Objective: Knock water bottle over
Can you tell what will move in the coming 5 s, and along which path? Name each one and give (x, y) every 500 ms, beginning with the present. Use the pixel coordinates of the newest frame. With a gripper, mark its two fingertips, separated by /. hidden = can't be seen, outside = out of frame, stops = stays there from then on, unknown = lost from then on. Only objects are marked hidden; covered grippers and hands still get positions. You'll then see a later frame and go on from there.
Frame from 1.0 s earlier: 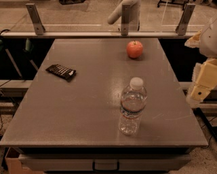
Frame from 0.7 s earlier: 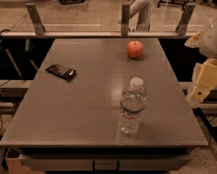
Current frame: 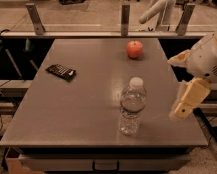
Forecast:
clear plastic water bottle: (132, 107) (132, 107) (132, 107) (122, 101) (112, 94) (114, 87) (115, 80) (112, 75) (113, 73) (115, 77) (116, 79)
robot gripper: (169, 62)/(173, 118) (149, 70)/(155, 128) (127, 73)/(133, 132) (107, 76)/(107, 117) (101, 72)/(97, 94) (103, 65)/(98, 86) (105, 58)/(100, 78) (100, 56)/(96, 74) (98, 59)/(96, 73) (100, 66)/(98, 79) (101, 70)/(99, 85)

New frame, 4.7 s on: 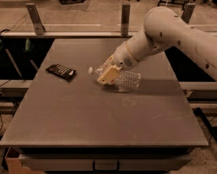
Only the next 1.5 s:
robot gripper: (101, 68)/(98, 81) (101, 70)/(99, 87) (107, 64)/(104, 88) (115, 54)/(111, 88)

